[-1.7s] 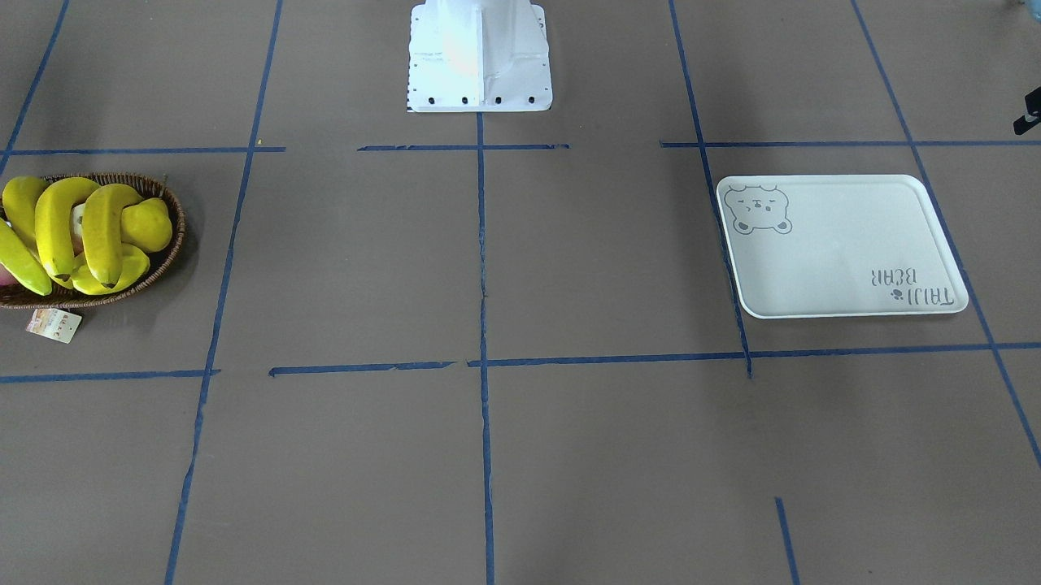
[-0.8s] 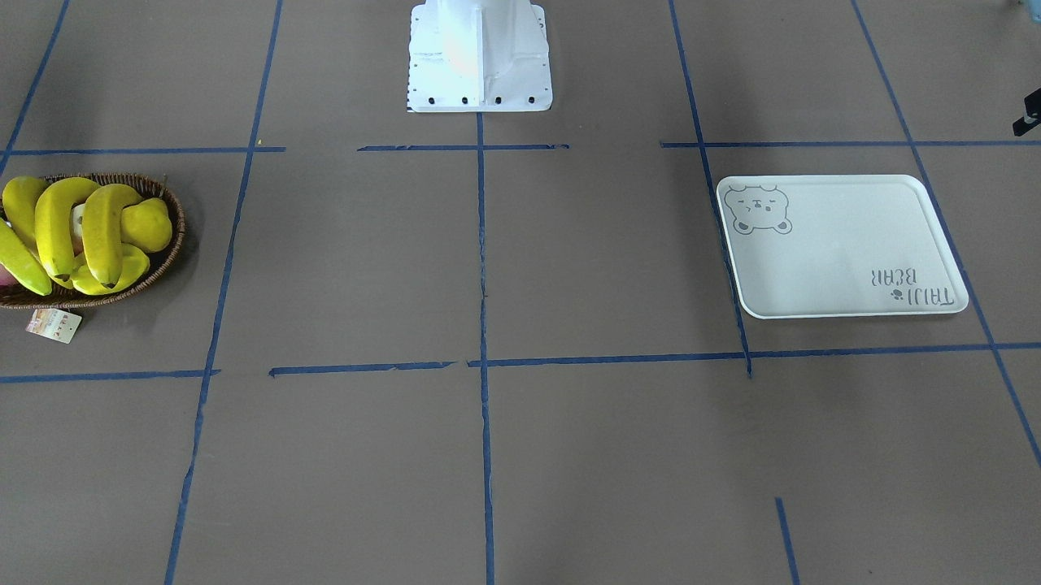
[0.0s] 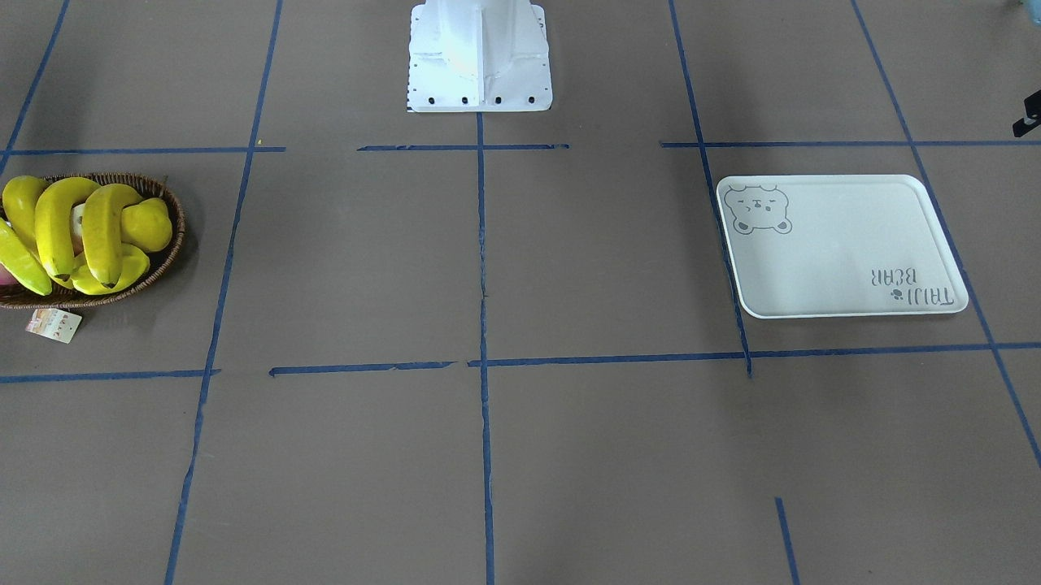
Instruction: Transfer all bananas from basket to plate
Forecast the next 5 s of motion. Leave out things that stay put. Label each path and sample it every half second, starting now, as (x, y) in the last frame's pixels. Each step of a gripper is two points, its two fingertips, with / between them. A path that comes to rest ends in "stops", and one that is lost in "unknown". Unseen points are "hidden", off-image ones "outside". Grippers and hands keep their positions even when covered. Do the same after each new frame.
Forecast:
bright yellow banana: (16, 255) (17, 254) (18, 254) (13, 259) (2, 271) (32, 255) (72, 233) (203, 221) (322, 208) (413, 195) (488, 183)
robot's left gripper: outside/(1018, 132) outside/(1018, 132) outside/(1018, 132) outside/(1018, 132) outside/(1018, 135) outside/(1022, 149) outside/(1027, 176) (987, 195)/(925, 177) (872, 187)/(819, 169) (780, 175)/(732, 159) (677, 162)/(627, 148)
robot's right gripper: outside (3, 201)/outside (3, 213)/outside (0, 217)/outside outside outside (89, 179)/(67, 193) (213, 177)/(193, 189) (334, 172)/(317, 184) (442, 142)/(426, 157) (517, 137)/(500, 151)

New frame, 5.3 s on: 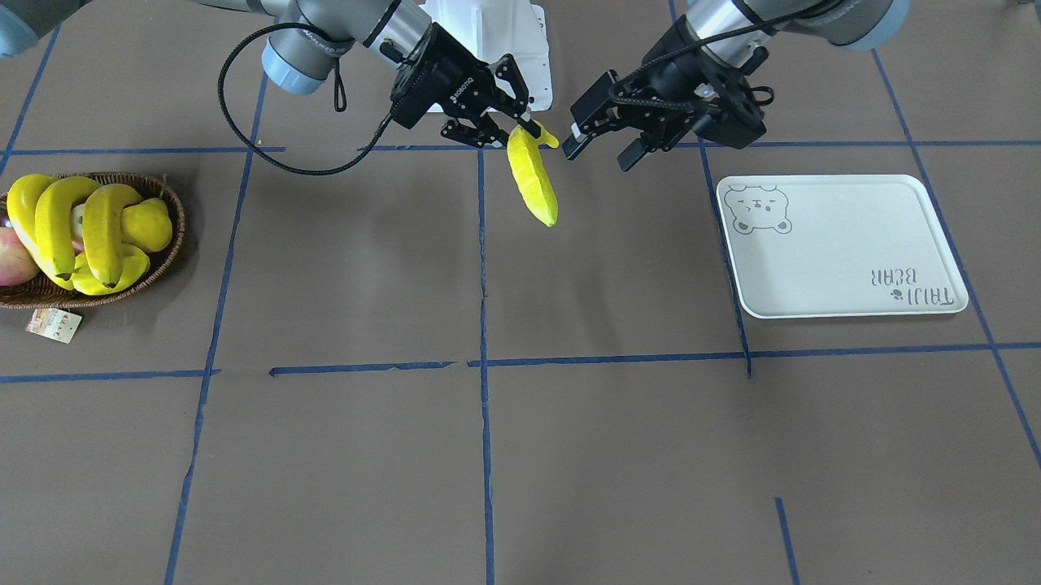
bright yellow banana: (532, 175) (541, 173) (548, 171) (551, 171) (555, 172) (590, 178) (706, 197) (786, 214) (866, 231) (918, 246) (919, 253)
robot's left gripper: (622, 166)/(571, 155) (580, 180)/(530, 171) (569, 187)/(524, 181) (552, 185)/(523, 181) (548, 185)/(529, 182) (577, 196)/(558, 195) (715, 218)/(700, 223) (838, 229)/(825, 238) (914, 254)/(900, 262) (941, 257)/(920, 266) (998, 234)/(958, 242)
robot's right gripper: (539, 135)/(522, 150) (552, 128)/(535, 143) (554, 127)/(537, 142) (554, 127)/(538, 142) (558, 114)/(524, 146) (539, 119)/(494, 157) (473, 160)/(420, 181) (396, 169)/(333, 180) (335, 167)/(270, 180) (323, 167)/(257, 180) (258, 167)/(191, 181)

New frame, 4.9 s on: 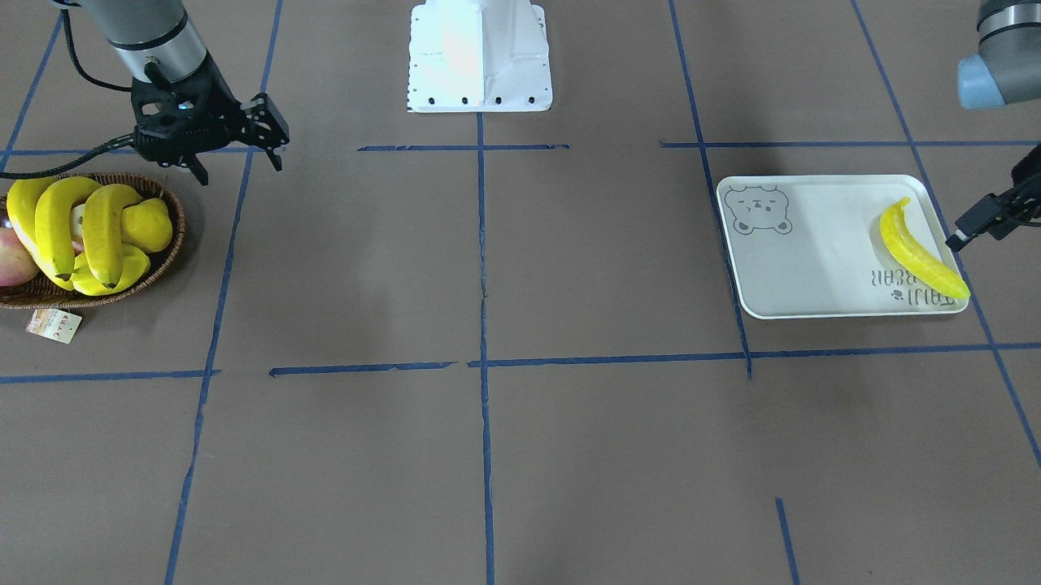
darker yellow banana: (104, 231) (104, 231) (104, 231) (104, 231) (104, 231) (104, 231) (106, 229) (111, 226) (128, 222) (190, 218) (273, 206)
robot's left gripper: (990, 237)/(950, 248) (1004, 232)/(964, 238) (1004, 231)/(963, 236) (1004, 230)/(963, 235) (1004, 230)/(963, 235) (1004, 229)/(963, 234) (1004, 229)/(963, 234) (1004, 229)/(964, 234) (1003, 230)/(962, 235) (970, 232)/(928, 227) (856, 242)/(817, 227)
robot's right gripper: (279, 167)/(213, 181) (209, 166)/(139, 181) (164, 176)/(98, 196) (147, 188)/(85, 208) (133, 196)/(71, 213) (136, 202)/(85, 216) (139, 203)/(95, 215) (137, 205)/(108, 214) (133, 192)/(107, 201) (198, 192)/(174, 203) (335, 172)/(313, 184)

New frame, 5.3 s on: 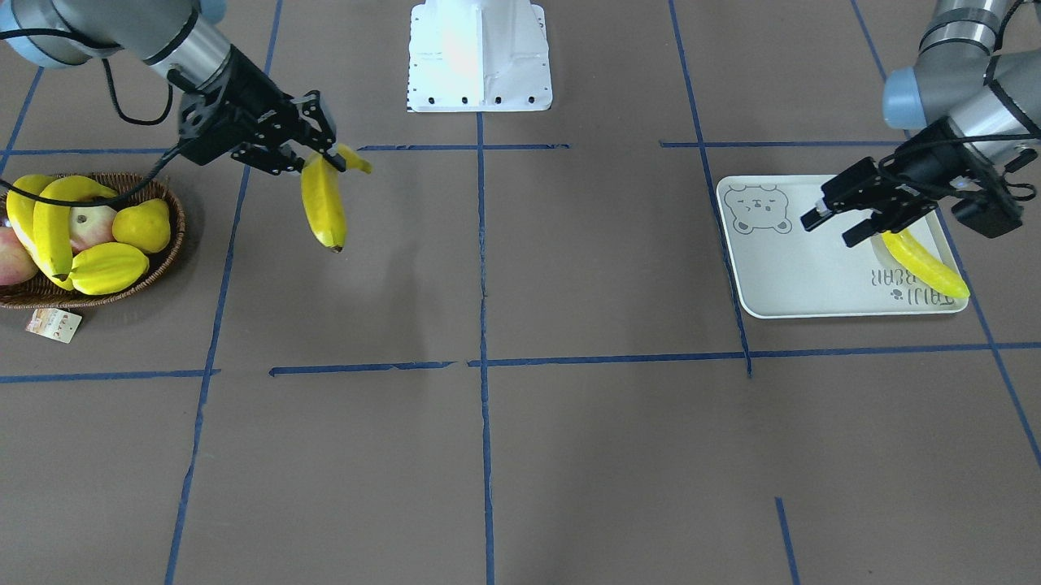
darker yellow banana: (325, 197) (421, 187) (513, 179) (531, 180) (550, 182) (560, 182) (587, 184) (617, 186) (726, 210) (835, 234) (885, 248)
robot's left gripper: (767, 233)/(729, 217) (645, 218)/(604, 202) (590, 202)/(547, 185) (569, 195)/(525, 178) (553, 196)/(516, 182) (544, 193)/(528, 187) (557, 196)/(542, 191) (633, 217)/(619, 215) (769, 244)/(759, 248) (859, 264)/(850, 274) (911, 269)/(899, 280)
robot's right gripper: (406, 151)/(385, 164) (501, 149)/(480, 161) (543, 156)/(522, 168) (565, 151)/(544, 163) (569, 148)/(547, 160) (570, 146)/(548, 158) (577, 131)/(528, 159) (535, 141)/(485, 167) (452, 179)/(397, 194) (360, 182)/(300, 194) (338, 181)/(277, 194)

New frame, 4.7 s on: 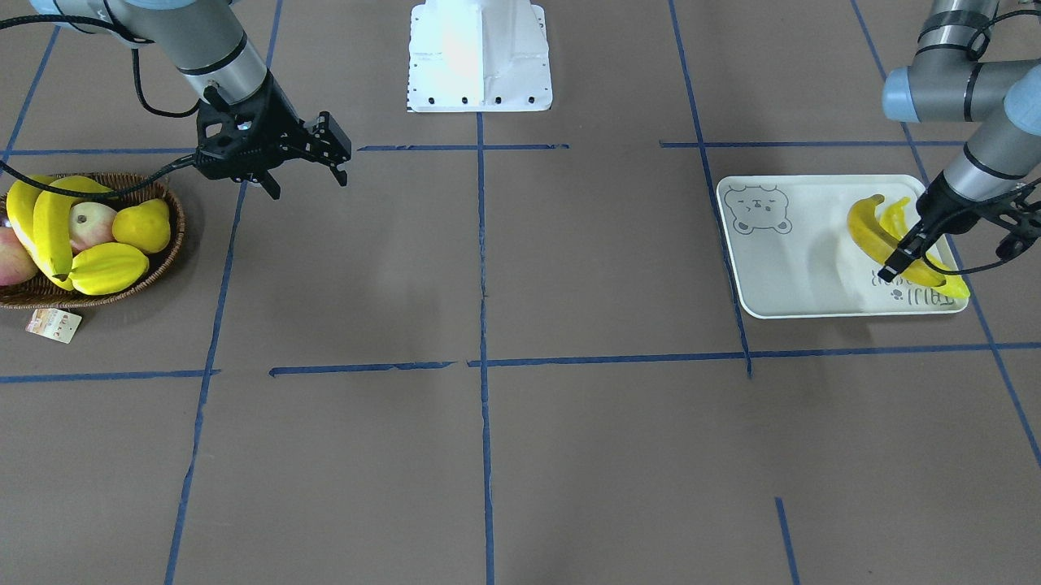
robot's left gripper: (892, 268)/(883, 277) (930, 261)/(908, 282) (929, 231)/(904, 248) (871, 210)/(839, 218) (859, 207)/(826, 214) (858, 205)/(824, 211) (855, 204)/(821, 210) stops
robot's right gripper: (344, 182)/(283, 195) (327, 176)/(265, 189) (259, 169)/(195, 185) (176, 162)/(114, 181) (102, 175)/(41, 196) (85, 185)/(24, 204) (83, 194)/(25, 209) (103, 198)/(51, 212) (104, 200)/(51, 213) (105, 203)/(56, 215) (107, 203)/(64, 215)

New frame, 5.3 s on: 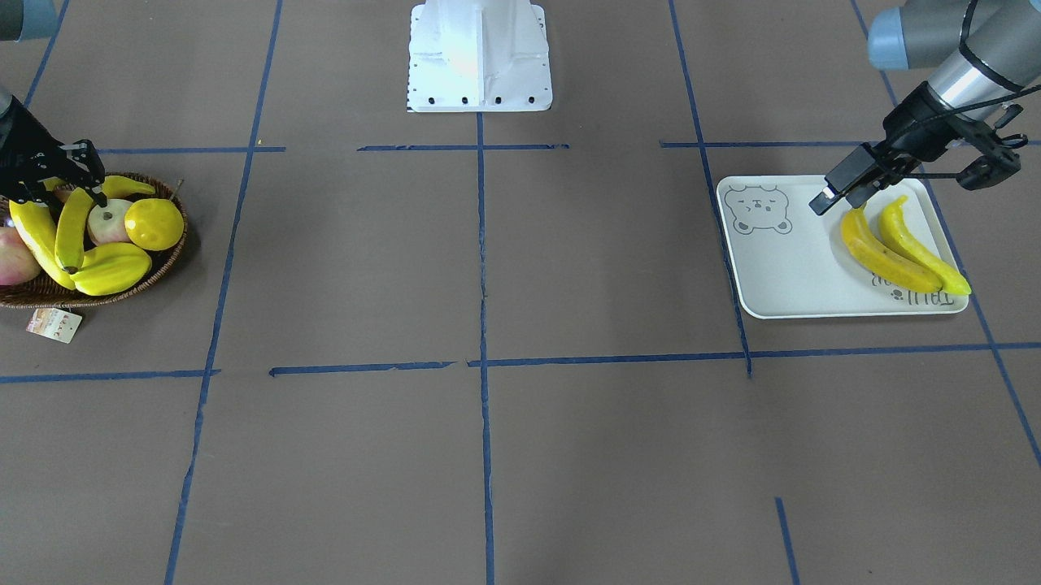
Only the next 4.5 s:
curved yellow banana: (78, 216) (83, 207) (84, 198) (78, 189) (71, 179) (126, 190) (242, 194) (336, 193) (400, 193) (459, 193)
robot's left gripper: (849, 205)/(815, 211) (849, 204)/(815, 210) (847, 205)/(813, 210) (846, 205)/(812, 211) (842, 205)/(808, 211) (824, 209)/(789, 214) (785, 214)/(751, 218) (715, 211)/(673, 199) (611, 180)/(565, 137) (579, 164)/(543, 110)
robot's right gripper: (104, 203)/(70, 213) (90, 204)/(69, 210) (82, 200)/(61, 207) (80, 193)/(59, 200) (71, 178)/(51, 186) (119, 193)/(98, 203) (239, 199)/(216, 208) (365, 194)/(343, 202) (429, 201)/(406, 208) (460, 192)/(439, 199)

